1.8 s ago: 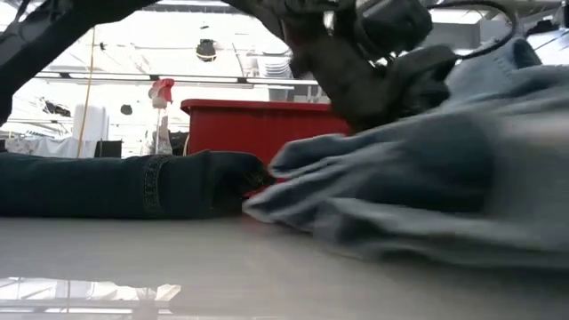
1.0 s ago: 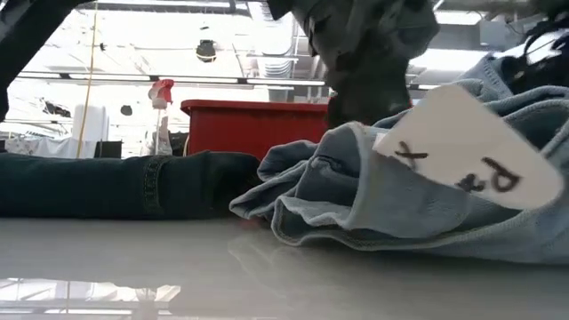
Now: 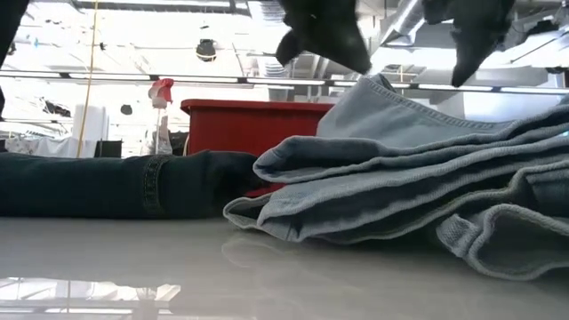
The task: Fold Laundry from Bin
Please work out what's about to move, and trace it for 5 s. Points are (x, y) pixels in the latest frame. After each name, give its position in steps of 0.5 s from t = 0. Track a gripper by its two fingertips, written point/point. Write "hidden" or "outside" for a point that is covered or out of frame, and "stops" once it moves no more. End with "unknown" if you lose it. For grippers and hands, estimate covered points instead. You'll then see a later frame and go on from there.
light blue jeans: (427, 182) (427, 182) (430, 188) (427, 187) (427, 187) (432, 188) (438, 191) (438, 197) (439, 203) (441, 208) (445, 208)
robot's left gripper: (369, 68)/(369, 68) (349, 120)/(349, 120) (394, 137)/(394, 137) (384, 117)/(384, 117) (353, 137)/(353, 137) (364, 168)/(364, 168) (363, 166)/(363, 166) (353, 178)/(353, 178) (365, 175)/(365, 175) (348, 157)/(348, 157) (355, 161)/(355, 161)
robot's right gripper: (457, 81)/(457, 81) outside (473, 190)/(473, 190) (434, 135)/(435, 135) (403, 130)/(403, 130) (462, 193)/(462, 193) (368, 103)/(368, 103) (422, 210)/(423, 210) (469, 97)/(469, 97) outside outside

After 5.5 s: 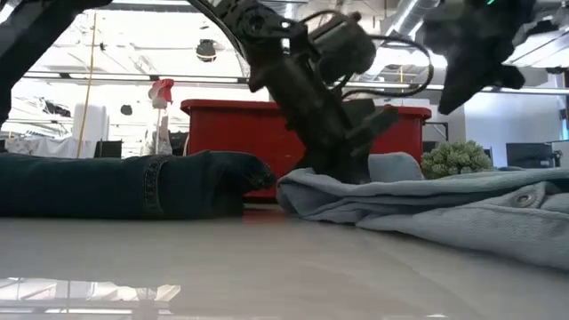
light blue jeans: (449, 207) (446, 205) (445, 204) (437, 197) (433, 190) (445, 198) (448, 201) (449, 202) (456, 204) (447, 190) (434, 172)
robot's left gripper: (360, 219)/(360, 219) (348, 108)/(349, 107) (262, 56)/(268, 54) (220, 93)/(224, 90) (239, 101)/(243, 97) (313, 142)/(322, 134) (337, 129)/(352, 120) (343, 179)/(353, 171) (361, 204)/(364, 203) (378, 135)/(379, 135) (379, 85)/(380, 85)
robot's right gripper: (443, 107)/(444, 107) (366, 97)/(371, 107) (343, 139)/(360, 158) (347, 161)/(348, 162) (369, 123)/(370, 123) (388, 127)/(388, 128) (394, 99)/(401, 110) (421, 44)/(425, 72) (546, 14)/(528, 43) (474, 127)/(474, 127) (457, 185)/(457, 185)

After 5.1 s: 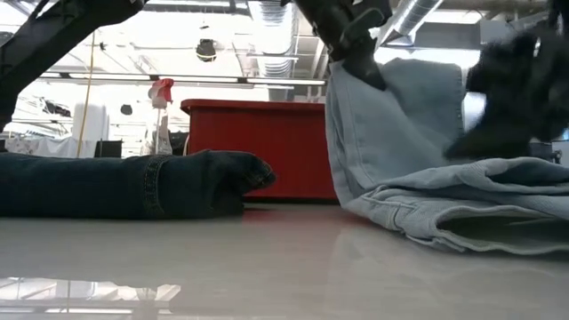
light blue jeans: (431, 169) (426, 159) (425, 144) (440, 138) (453, 151) (456, 153) (458, 155) stops
robot's left gripper: (378, 86)/(379, 86) (386, 73)/(387, 72) (407, 48)/(408, 47) (435, 54)/(437, 54) (460, 99)/(462, 99) (480, 96)/(499, 100) (416, 24)/(430, 12) (342, 35)/outside (356, 43)/outside (400, 108)/(438, 45) (411, 90)/(430, 58)
robot's right gripper: (448, 152)/(448, 152) (431, 194)/(431, 194) outside outside outside (567, 52)/(567, 53) outside outside outside outside outside

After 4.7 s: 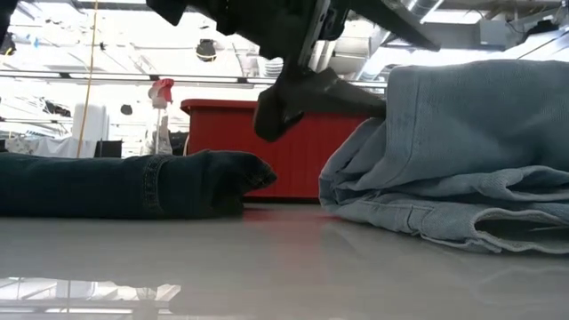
light blue jeans: (460, 157) (459, 161) (459, 164) (461, 167) (463, 166) (469, 164) (471, 162) (471, 161) (473, 161) (477, 161) (473, 165)
robot's left gripper: (401, 106)/(438, 47) (415, 83)/(422, 73) (417, 83)/(437, 45) (448, 103)/(455, 90) (459, 86)/(459, 85) (458, 77)/(473, 44) (432, 25)/outside (378, 90)/(376, 76) (377, 148)/(367, 154) (394, 179)/(388, 189) (368, 174)/(367, 174)

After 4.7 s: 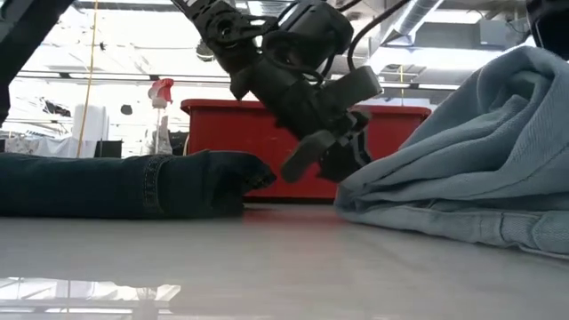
light blue jeans: (478, 162) (469, 167) (461, 171) (452, 179) (446, 192) (453, 187) (453, 187) (455, 183) (458, 175) (415, 142) (307, 73)
robot's left gripper: (385, 188)/(384, 192) (355, 163)/(355, 163) (330, 169)/(329, 171) (307, 146)/(303, 145) (375, 137)/(383, 128) (362, 162)/(370, 155) (363, 113)/(373, 100) (338, 116)/(349, 106) (251, 100)/(257, 96) (199, 89)/(206, 72) (197, 40)/(196, 14)
robot's right gripper: outside outside (475, 43)/(475, 44) (443, 91)/(443, 92) (531, 194)/(530, 195) (555, 40)/(554, 47) (515, 65)/(524, 87) (512, 145)/(523, 168) (546, 204)/(555, 215) (480, 118)/(484, 125) outside

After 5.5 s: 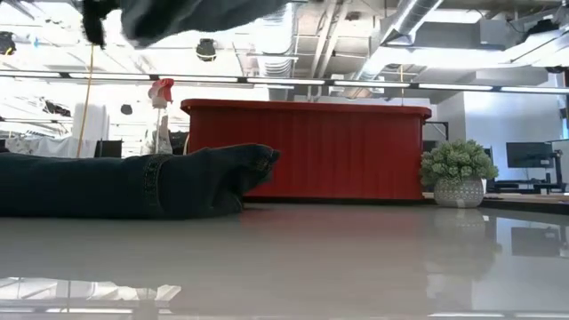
light blue jeans: (200, 4) (170, 49) (126, 101) (123, 92) (138, 117) (142, 119) (142, 119) (142, 129) stops
robot's left gripper: outside (131, 14)/outside (134, 34)/(136, 18) (158, 74)/(163, 60) (177, 120)/(184, 110) (201, 66)/(207, 53) (151, 80)/(147, 59) (133, 90)/(131, 84) (166, 87)/(166, 87) (161, 157)/(161, 157) (188, 77)/(188, 77)
robot's right gripper: outside outside (193, 73)/(189, 80) (179, 19)/(170, 47) (242, 76)/(262, 108) outside/(248, 27) (199, 105)/(200, 105) (217, 88)/(217, 88) (160, 56)/(160, 56) (160, 95)/(160, 96) (266, 6)/(267, 7)

